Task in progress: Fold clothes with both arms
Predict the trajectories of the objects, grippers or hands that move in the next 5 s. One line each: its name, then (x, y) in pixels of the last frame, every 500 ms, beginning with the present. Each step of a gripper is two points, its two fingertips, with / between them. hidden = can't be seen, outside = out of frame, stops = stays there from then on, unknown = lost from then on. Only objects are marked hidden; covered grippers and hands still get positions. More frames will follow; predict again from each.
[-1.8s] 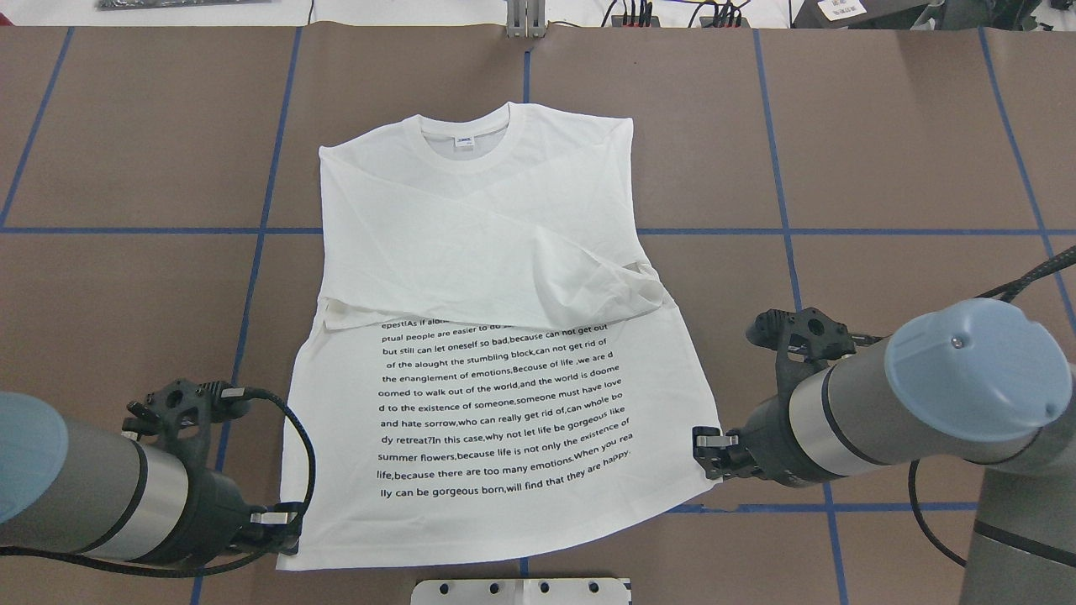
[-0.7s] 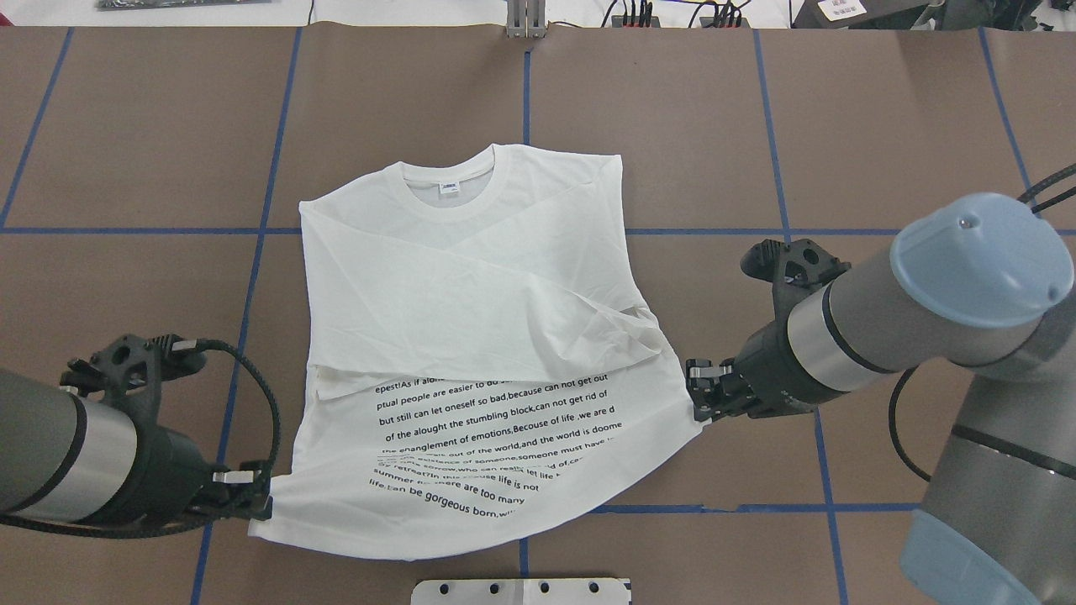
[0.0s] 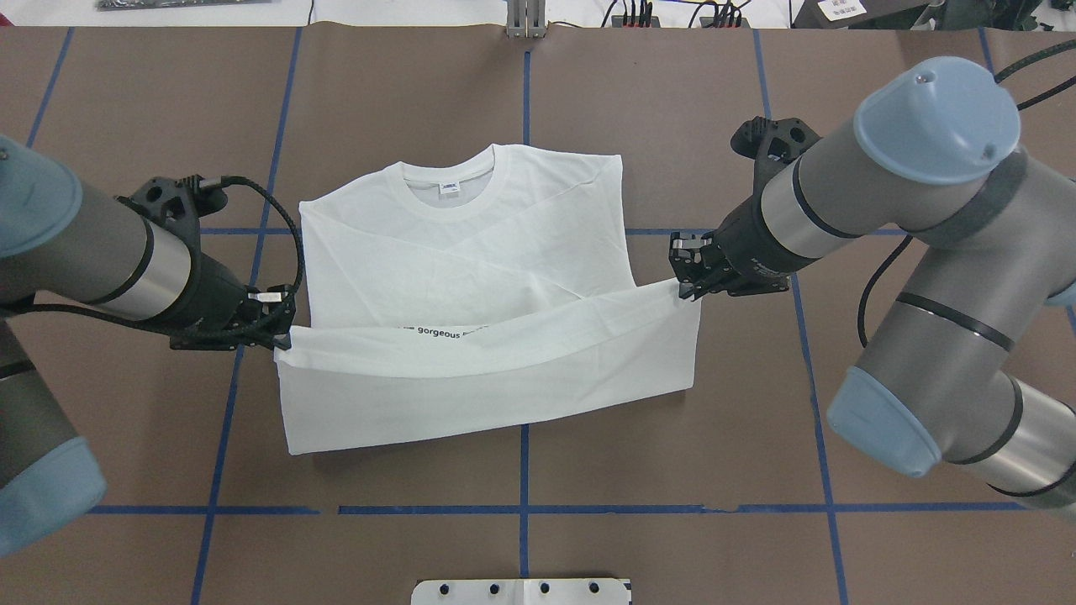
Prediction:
white T-shirt: (481, 301) (476, 285) (474, 277) (475, 273) (474, 268) stops
robot's left gripper: (281, 346)/(284, 345) (258, 263)/(261, 262) (265, 240)/(267, 239) (284, 224)/(286, 223) (284, 204)/(286, 203) (278, 195)/(280, 195) (289, 187)/(291, 186) (276, 189)/(304, 180) (259, 188)/(317, 169) (256, 182)/(315, 162) (255, 179)/(314, 160)
robot's right gripper: (682, 294)/(685, 294) (663, 225)/(666, 226) (631, 172)/(634, 172) (613, 148)/(615, 149) (620, 145)/(622, 145) (615, 141)/(617, 142) (606, 137)/(608, 137) (595, 134)/(623, 140) (596, 161)/(653, 170) (631, 249)/(691, 255) (630, 298)/(692, 300)

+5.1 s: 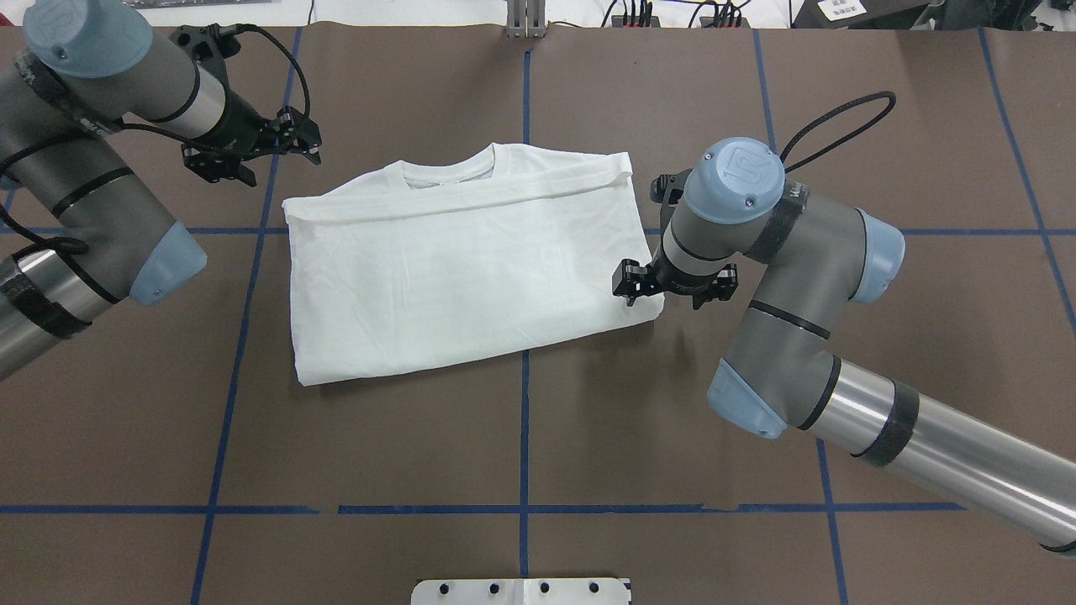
white T-shirt: (474, 264) (474, 264) (474, 264) (484, 269) (539, 298) (595, 327) (648, 358) (666, 417) (672, 439) stops
robot's left gripper: (255, 179)/(314, 160) (256, 179)/(315, 160) (253, 177)/(313, 158) (252, 175)/(311, 156) (252, 174)/(311, 155) (250, 172)/(310, 153) (250, 171)/(310, 152) (251, 171)/(311, 152) (273, 179)/(333, 161) (363, 279)/(423, 260) (431, 400)/(490, 377)
robot's right gripper: (630, 301)/(691, 304) (629, 318)/(681, 320) (644, 322)/(663, 322) (656, 309)/(656, 309) (699, 317)/(700, 317) (797, 363)/(797, 363) (821, 512)/(822, 512) outside outside (641, 461)/(717, 461) (638, 391)/(713, 398)

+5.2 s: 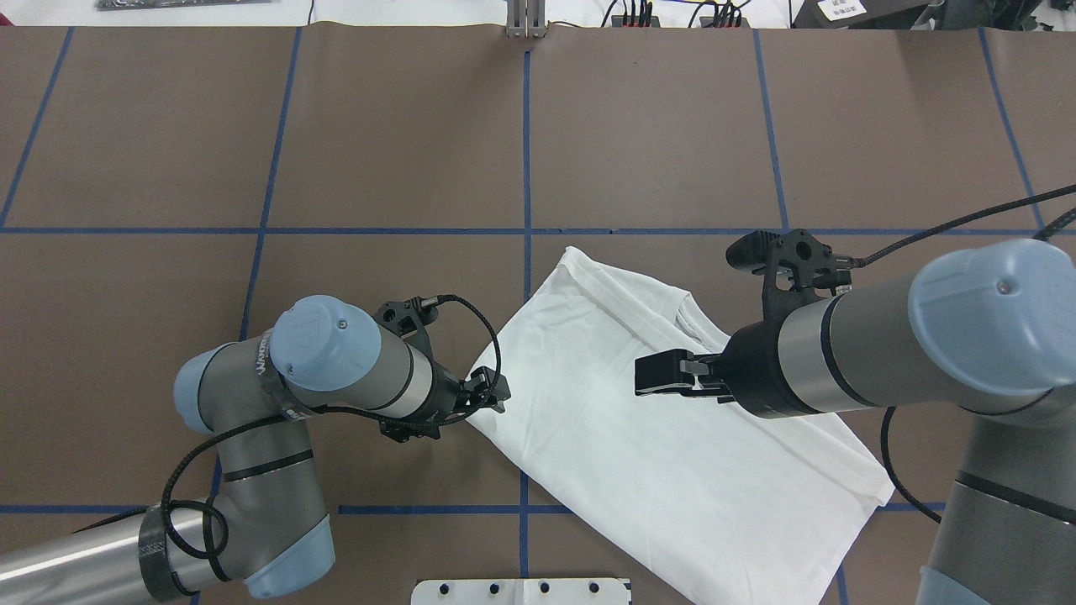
white T-shirt: (672, 439) (672, 439) (672, 439) (636, 412) (587, 377) (545, 331) (521, 285) (518, 272) stops
robot's left gripper: (439, 427)/(498, 404) (445, 435)/(500, 414) (450, 417)/(497, 399) (469, 398)/(477, 395) (418, 308)/(422, 306) (405, 202)/(409, 200) (426, 130)/(430, 128) (410, 107)/(434, 97) (360, 106)/(412, 85) (311, 148)/(367, 128) (302, 160)/(361, 139)
robot's right gripper: (638, 386)/(714, 393) (639, 383)/(715, 391) (641, 385)/(716, 392) (643, 384)/(718, 391) (643, 382)/(717, 390) (643, 374)/(717, 383) (644, 370)/(718, 379) (644, 361)/(717, 370) (612, 335)/(681, 336) (583, 345)/(648, 335) (560, 391)/(621, 372)

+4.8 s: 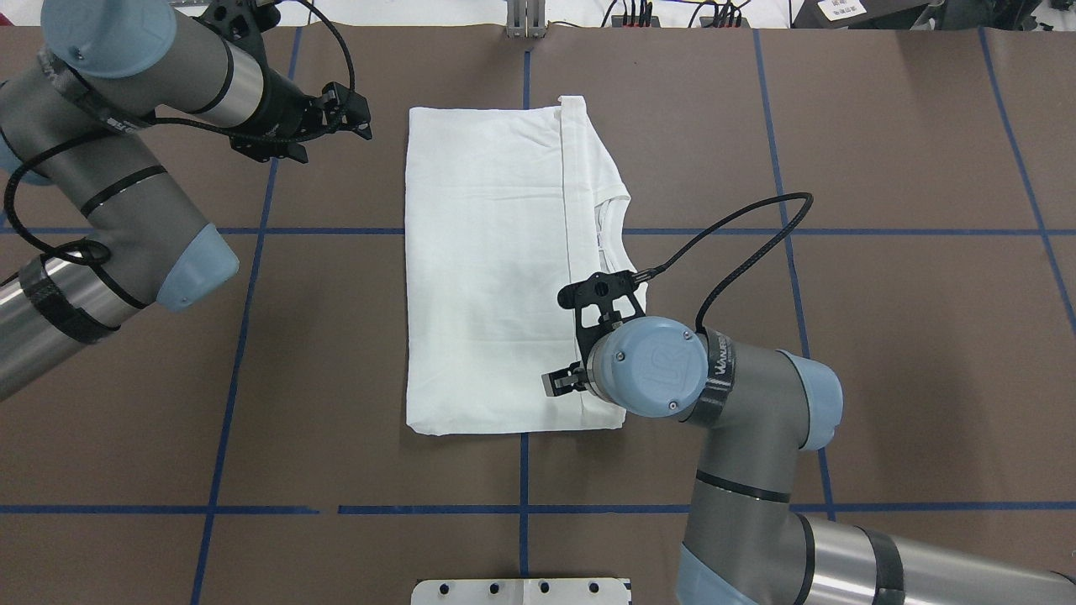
robot's left gripper: (307, 155)/(366, 134) (298, 165)/(357, 145) (299, 170)/(357, 149) (304, 177)/(362, 157) (318, 186)/(376, 166) (330, 196)/(388, 175) stops
robot's right gripper: (567, 377)/(629, 360) (561, 406)/(620, 385) (575, 410)/(635, 388) (586, 408)/(646, 386) (617, 398)/(676, 375) (671, 389)/(732, 364) (606, 345)/(666, 320) (584, 348)/(643, 323) (587, 376)/(644, 350) (591, 391)/(648, 364) (607, 397)/(663, 370)

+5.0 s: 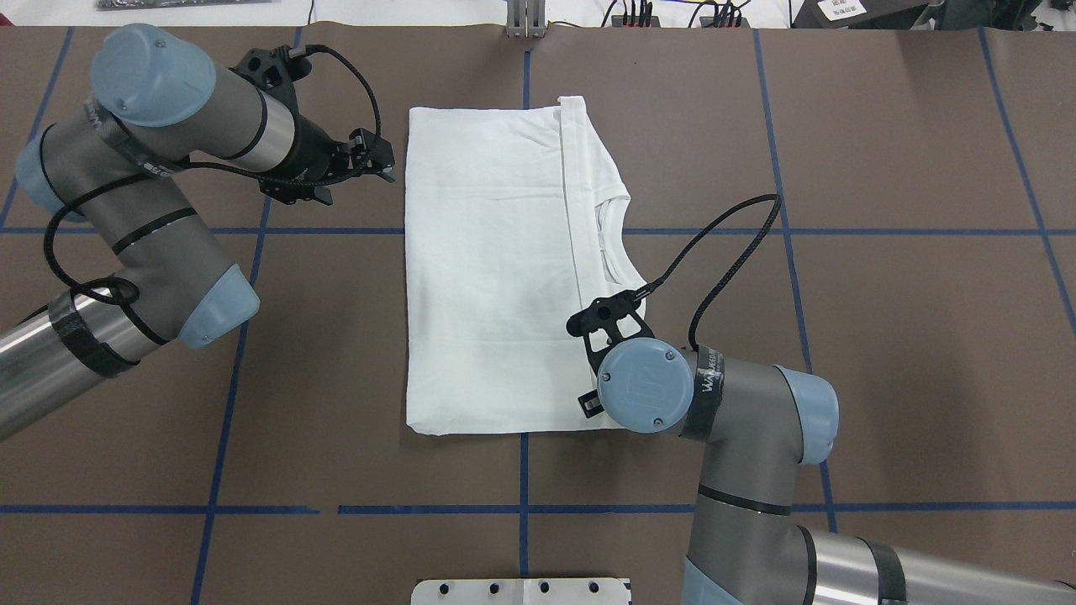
robot's left gripper: (332, 197)/(390, 177) (335, 199)/(392, 179) (335, 199)/(393, 179) (340, 201)/(398, 181) (374, 283)/(431, 257) (388, 396)/(446, 366) (401, 427)/(454, 399) (402, 424)/(451, 399) (405, 425)/(449, 402) stops
robot's right gripper: (604, 396)/(661, 369) (625, 396)/(682, 369) (661, 381)/(719, 355) (650, 352)/(712, 329) (629, 351)/(696, 334) (623, 346)/(691, 333) (627, 337)/(695, 325) stops

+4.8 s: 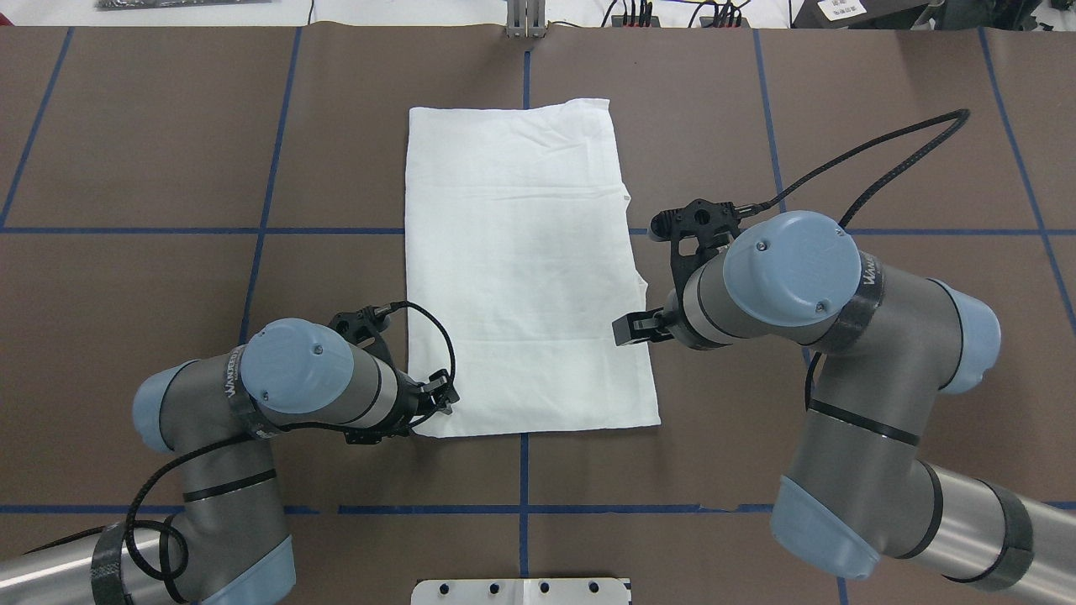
robot's left gripper: (407, 428)/(446, 408) (428, 416)/(436, 412) (433, 394)/(435, 393) (433, 387)/(436, 386) stops
robot's right gripper: (632, 336)/(700, 325) (632, 336)/(700, 324) (625, 344)/(694, 340) (594, 393)/(660, 414) (572, 394)/(626, 434) (577, 391)/(625, 436) (582, 395)/(629, 439) (583, 402)/(628, 444) (584, 408)/(618, 439) (587, 415)/(590, 418) (584, 406)/(586, 409)

